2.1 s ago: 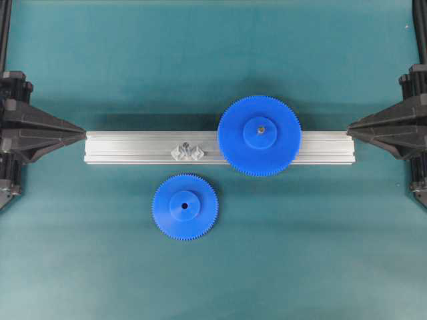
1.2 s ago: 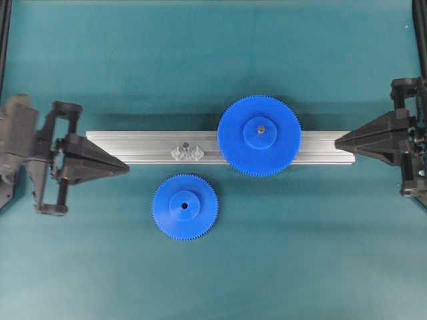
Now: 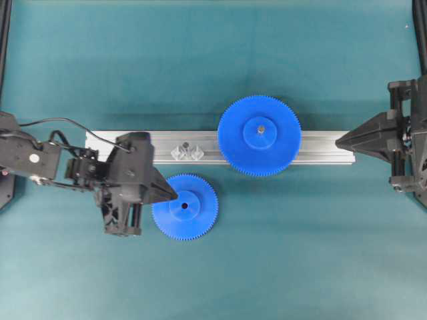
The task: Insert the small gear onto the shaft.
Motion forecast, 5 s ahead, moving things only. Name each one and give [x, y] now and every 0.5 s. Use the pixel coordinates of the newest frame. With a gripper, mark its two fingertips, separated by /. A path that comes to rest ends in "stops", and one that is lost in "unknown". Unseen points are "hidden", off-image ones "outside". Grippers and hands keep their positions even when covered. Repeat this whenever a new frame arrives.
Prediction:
robot's left gripper: [177, 197]/[176, 199] [185, 199]/[185, 202] [188, 201]/[187, 203] [188, 206]/[188, 208] [191, 203]/[189, 211] [192, 186]/[189, 229] [191, 181]/[189, 224] [193, 183]/[191, 226] [192, 184]/[190, 226] stops

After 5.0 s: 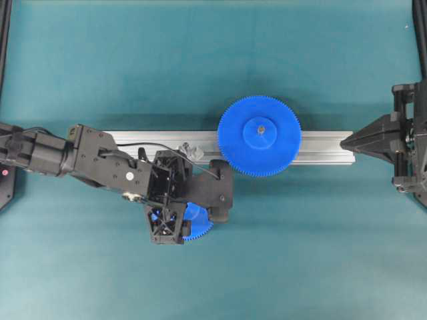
small blue gear: [184, 207] [182, 208] [179, 209] [183, 208] [185, 202] [191, 186] [192, 167] [192, 148] [192, 137] [190, 139] [188, 141]
robot's left gripper: [189, 186]/[187, 226] [187, 192]/[185, 223] [190, 192]/[187, 224] [197, 190]/[192, 223] [199, 181]/[194, 216] [199, 163]/[195, 200] [196, 137]/[193, 176] [196, 117]/[193, 155] [192, 112]/[190, 148] [192, 116]/[190, 151] [193, 121]/[191, 155]
robot's right gripper: [347, 140]/[347, 140] [347, 140]/[347, 140] [347, 140]/[347, 139] [347, 140]/[347, 140] [348, 141]/[348, 140] [350, 135]/[350, 134] stops

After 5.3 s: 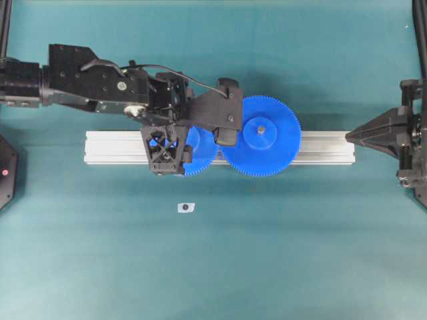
small blue gear: [186, 142] [187, 144] [188, 146] [188, 147] [187, 147] [186, 147] [186, 147] [187, 149] stops
robot's left gripper: [192, 124]/[190, 157] [192, 125]/[190, 157] [190, 122]/[190, 155] [189, 134]/[189, 167] [186, 130]/[186, 163] [184, 130]/[185, 162] [186, 129]/[186, 162] [188, 126]/[187, 164] [196, 121]/[196, 163] stops

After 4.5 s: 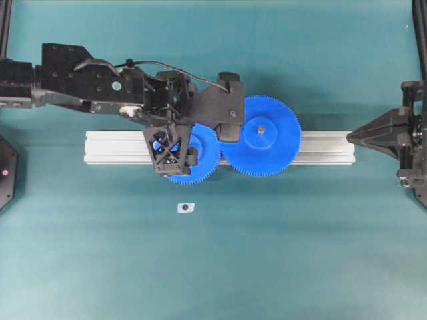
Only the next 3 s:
robot's left gripper: [197, 120]/[197, 162] [197, 121]/[196, 163] [194, 118]/[193, 163] [191, 113]/[189, 161] [187, 110]/[186, 159] [184, 109]/[182, 159] [182, 110]/[180, 160]

